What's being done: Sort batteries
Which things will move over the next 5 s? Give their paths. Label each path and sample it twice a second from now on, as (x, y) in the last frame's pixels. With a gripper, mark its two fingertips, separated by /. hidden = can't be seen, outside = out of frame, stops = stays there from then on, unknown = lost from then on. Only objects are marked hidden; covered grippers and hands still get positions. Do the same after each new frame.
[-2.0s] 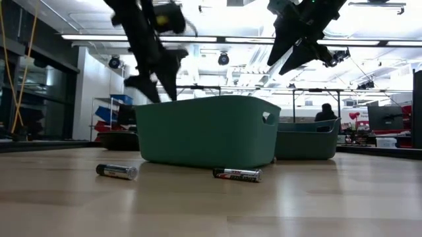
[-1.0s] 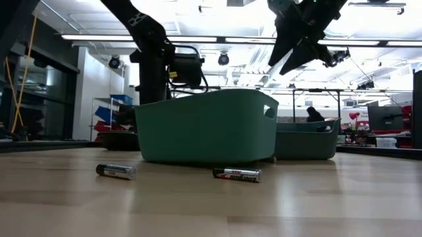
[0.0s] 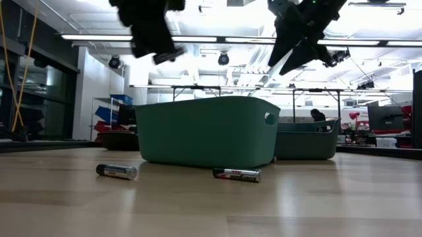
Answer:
green plastic basket: (207, 132) (207, 132) (207, 132) (210, 132) (215, 132) (216, 132) (216, 132) (217, 133) (221, 133) (228, 134) (231, 134)
silver and black AA battery: (117, 172) (117, 172) (117, 172) (125, 163) (138, 149) (171, 164) (178, 169) (178, 169) (178, 169) (175, 169) (169, 141)
robot's left gripper: (174, 62)/(175, 57) (150, 64)/(144, 43) (147, 82)/(111, 77) (136, 171)/(98, 176) (112, 108)/(110, 107) (207, 64)/(207, 63) (171, 63)/(159, 59) (170, 83)/(140, 72) (207, 145)/(198, 142) (188, 170)/(172, 180) (139, 165)/(137, 165)
robot's right gripper: (270, 67)/(280, 75) (269, 68)/(279, 76) (270, 68)/(280, 76) (276, 72)/(286, 80) (277, 72)/(286, 80) (277, 72)/(286, 80) (282, 58)/(290, 71) (351, 40)/(354, 69) outside/(406, 75) outside/(420, 70) (409, 30)/(399, 63)

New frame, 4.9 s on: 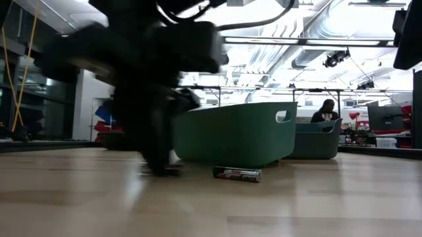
green plastic basket: (231, 134) (231, 134) (231, 134) (231, 134) (229, 134) (227, 134) (227, 134) (226, 134) (225, 134) (224, 134) (213, 133)
silver and black AA battery: (162, 170) (198, 24) hidden hidden hidden hidden hidden hidden hidden hidden hidden
robot's left gripper: (160, 177)/(158, 177) (196, 33)/(196, 33) (228, 74)/(228, 70) (196, 21)/(195, 6) outside outside outside outside (144, 21)/outside (107, 105)/(114, 92) (93, 98)/(99, 85)
robot's right gripper: (415, 36)/(404, 68) (365, 9)/(364, 46) outside/(310, 32) (248, 76)/(251, 97) (232, 156)/(237, 152) (239, 194)/(246, 188) (231, 59)/(232, 60) (238, 82)/(245, 83) (305, 59)/(310, 62) (291, 119)/(292, 119) (200, 112)/(200, 112)

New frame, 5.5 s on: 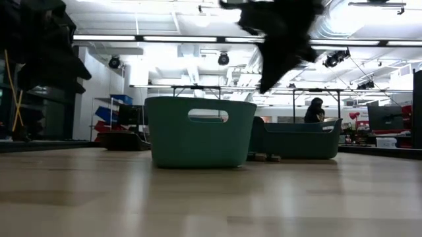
green plastic basket: (200, 132) (176, 132) (156, 132) stops
copper and black battery: (268, 158) (268, 158) (268, 158) (268, 158) (268, 158) (270, 134) (271, 115) hidden hidden hidden hidden
copper and black battery: (253, 157) (253, 157) (253, 157) (253, 157) (253, 157) (247, 157) (242, 157) (236, 157) (233, 157) stops
robot's left gripper: (85, 90)/(90, 78) (93, 86)/(98, 73) (91, 89)/(95, 78) (92, 90)/(95, 80) (89, 97)/(95, 85) (90, 99)/(96, 88) (99, 84)/(102, 73) (104, 80)/(109, 70) stops
robot's right gripper: (261, 94)/(261, 94) (237, 137)/(237, 137) (242, 110)/(242, 110) (257, 126)/(269, 130) (248, 154)/(265, 157) (271, 166)/(281, 166) (275, 98)/(275, 99) (267, 99)/(276, 104) (274, 104)/(279, 112) (259, 137)/(266, 136) (252, 140)/(256, 140)

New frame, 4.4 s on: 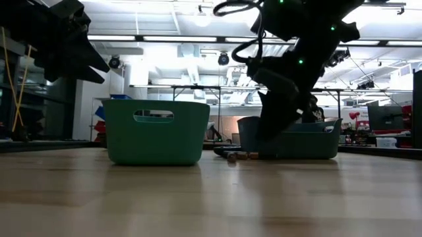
copper and black battery: (263, 156) (263, 156) (263, 156) (275, 153) hidden hidden hidden hidden hidden hidden hidden
copper and black battery: (235, 155) (235, 155) (235, 155) (235, 155) (235, 155) (235, 155) (235, 155) (237, 155) (266, 115) (283, 91) hidden
robot's right gripper: (258, 140)/(264, 140) (251, 134)/(256, 134) (260, 159)/(263, 156) (272, 156)/(273, 156) (272, 106)/(276, 106) (240, 93)/(249, 102) (238, 148)/(250, 147) (240, 166)/(248, 166) (260, 92)/(260, 93) (274, 90)/(282, 91) (228, 99)/(240, 109)

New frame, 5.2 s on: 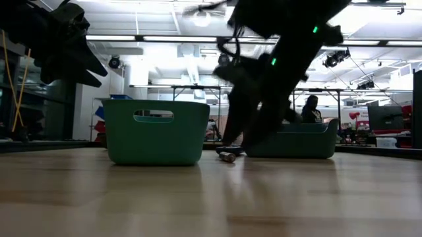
dark grey-teal plastic basket: (289, 139) (289, 139) (289, 139) (289, 139) (289, 139) (289, 139) (289, 139) (284, 139) (267, 138) (262, 138) (262, 138)
copper and black battery: (227, 157) (238, 143) (251, 99) hidden hidden hidden hidden hidden hidden hidden hidden
flat black rounded tool: (231, 151) (231, 151) (231, 151) (231, 151) (231, 151) (231, 151) (231, 151) (230, 151) (215, 151) (210, 151) (210, 151)
robot's left gripper: (101, 84)/(107, 75) (101, 84)/(107, 75) (101, 84)/(106, 75) (113, 64)/(115, 51) (98, 70)/(102, 65) (91, 115)/(91, 115) (97, 138)/(97, 138) (116, 141)/(116, 141) (131, 142)/(131, 142) (132, 146)/(132, 146) (135, 144)/(135, 144)
robot's right gripper: (225, 141)/(241, 146) (238, 159)/(242, 158) (274, 80)/(276, 80) (297, 97)/(307, 98) (360, 111)/(360, 111) (337, 138)/(337, 138) (318, 124)/(318, 124) (304, 132)/(304, 132) (299, 132)/(299, 132) (285, 114)/(285, 114) (238, 121)/(238, 121)

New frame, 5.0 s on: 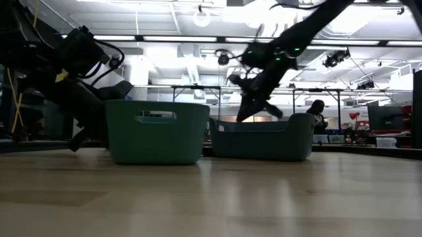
green plastic basket: (157, 132) (164, 132) (168, 132) (184, 131) (184, 130) (180, 130) (184, 132) (184, 132) (184, 132) (184, 132) (206, 131)
dark grey-teal plastic basket: (262, 138) (272, 138) (296, 138) (296, 138) (294, 138) (281, 138) (279, 138) (282, 138) (281, 138) (281, 138) (297, 136)
robot's left gripper: (135, 144)/(135, 144) (135, 145)/(135, 145) (141, 138)/(141, 138) (134, 126)/(134, 126) (71, 156)/(71, 156) (115, 139)/(115, 139) (144, 126)/(144, 126) (144, 127)/(144, 127) (126, 131)/(126, 131) (127, 138)/(128, 138) (160, 143)/(160, 143)
robot's right gripper: (238, 121)/(238, 121) (237, 131)/(237, 131) (231, 124)/(231, 124) (302, 94)/(302, 94) (361, 127)/(361, 127) (343, 149)/(343, 149) (362, 155)/(362, 155) (377, 106)/(377, 107) (330, 115)/(330, 115) (324, 134)/(324, 134) (326, 132)/(326, 132)

